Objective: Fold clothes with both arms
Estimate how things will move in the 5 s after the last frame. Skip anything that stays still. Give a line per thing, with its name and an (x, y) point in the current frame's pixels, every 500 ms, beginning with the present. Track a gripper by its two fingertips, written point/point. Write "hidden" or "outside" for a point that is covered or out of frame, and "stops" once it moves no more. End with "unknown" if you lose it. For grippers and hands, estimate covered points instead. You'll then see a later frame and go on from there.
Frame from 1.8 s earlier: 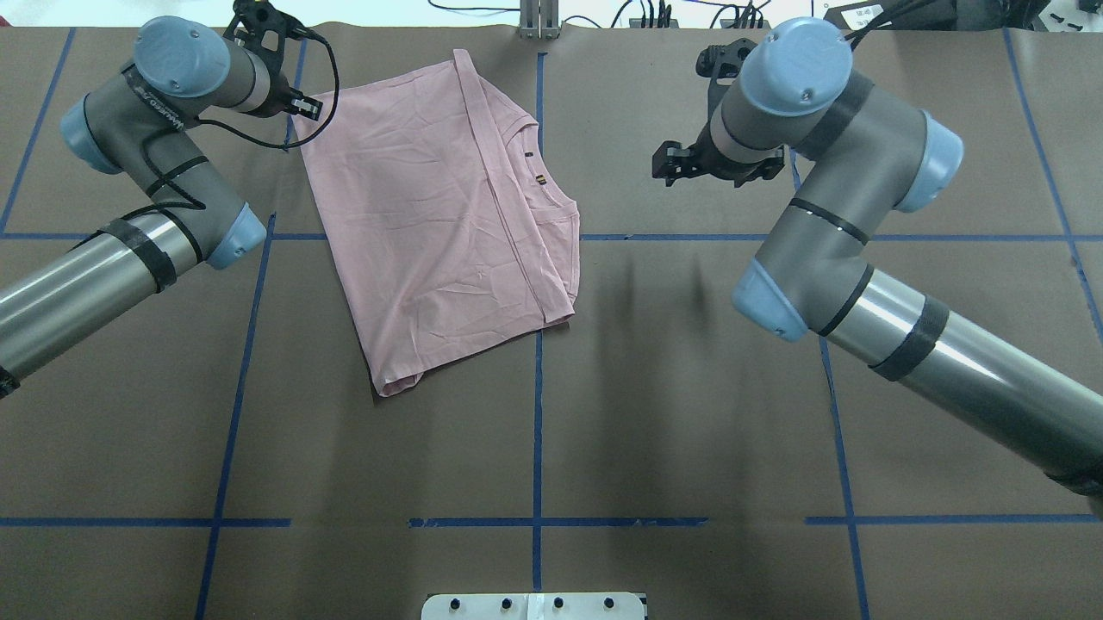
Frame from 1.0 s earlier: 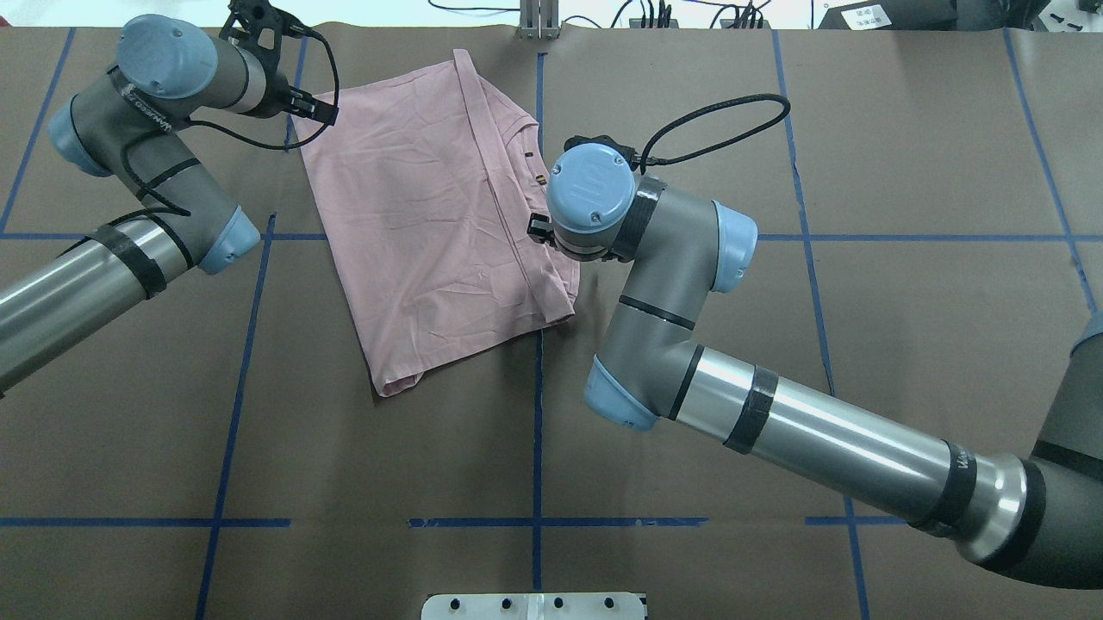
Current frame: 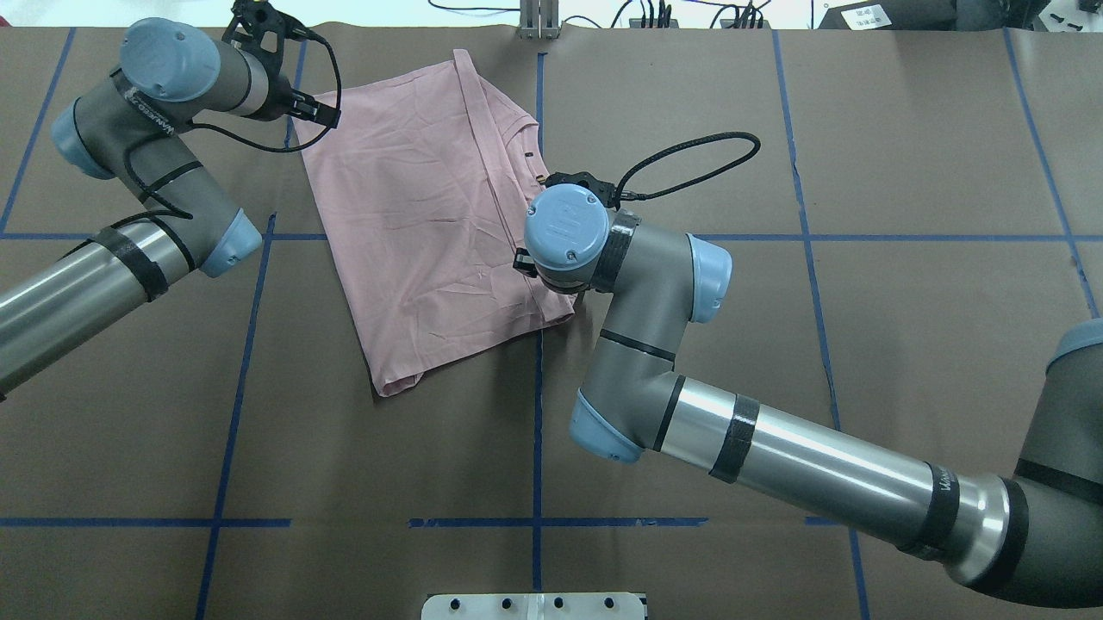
pink shirt: (443, 219) (446, 222) (451, 227) (488, 272) (517, 319) (521, 331) stops
robot's left gripper: (279, 95)/(332, 117) (276, 98)/(329, 120) (277, 97)/(330, 120) (290, 96)/(343, 118) (326, 118)/(379, 137) (351, 207)/(407, 215) (365, 357)/(429, 359) (383, 443)/(423, 442) (391, 481)/(420, 481) (398, 487)/(422, 487) (400, 490)/(424, 490)
robot's right gripper: (551, 278)/(582, 285) (561, 284)/(573, 286) (569, 285)/(570, 285) (614, 345)/(616, 346) (621, 426)/(623, 426) stops

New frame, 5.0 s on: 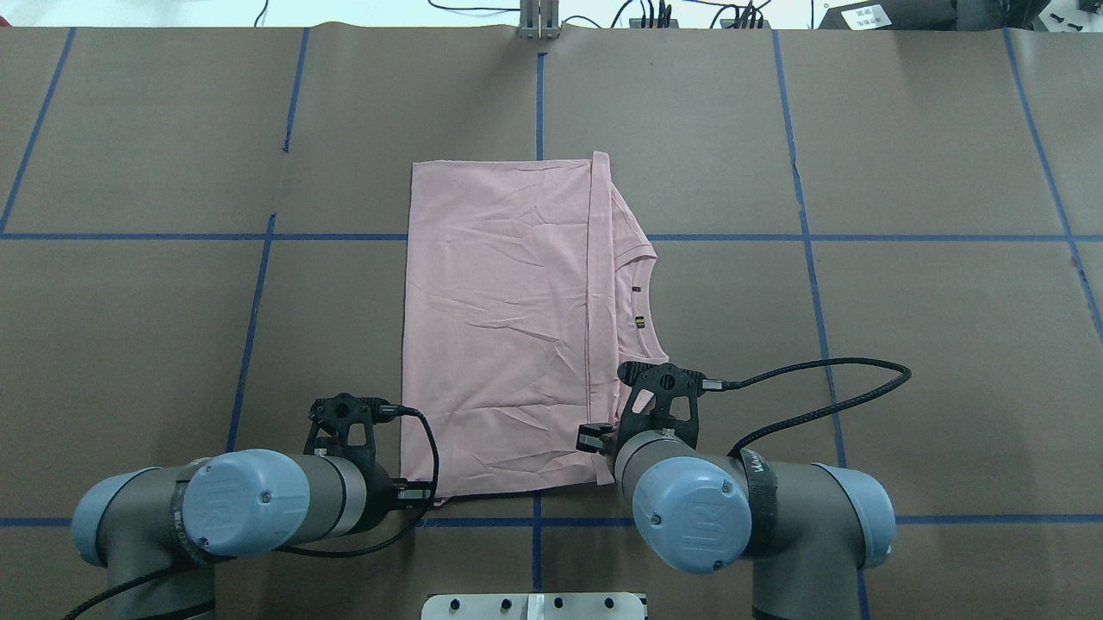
pink shirt: (521, 331) (523, 336) (526, 341) (529, 365) (533, 393) (535, 371) (533, 351) stops
robot's left gripper: (399, 490)/(424, 490) (402, 494)/(423, 495) (417, 494)/(417, 494) (411, 506)/(412, 506) (395, 522)/(396, 522) (405, 376)/(406, 377) (408, 273)/(409, 273) (356, 169)/(394, 179) (320, 140)/(381, 160) (221, 109)/(283, 143) outside/(18, 105)
robot's right gripper: (618, 430)/(620, 431) (619, 431)/(620, 431) (619, 431)/(621, 431) (635, 443)/(637, 444) (654, 475)/(657, 475) (647, 404)/(649, 404) (633, 314)/(636, 314) (610, 202)/(653, 209) (645, 156)/(709, 160) (783, 136)/(850, 127) (1048, 154)/outside

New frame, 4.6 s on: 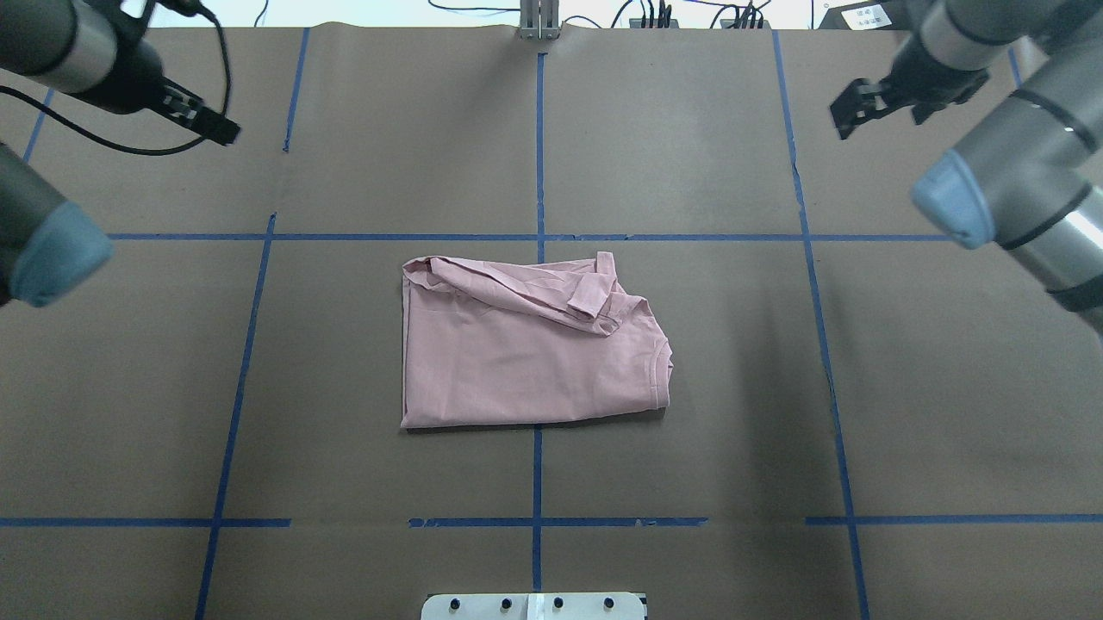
robot's left gripper: (172, 95)/(234, 134) outside outside outside outside outside outside outside outside outside outside
robot's right gripper: (837, 134)/(906, 121) outside outside outside outside stops

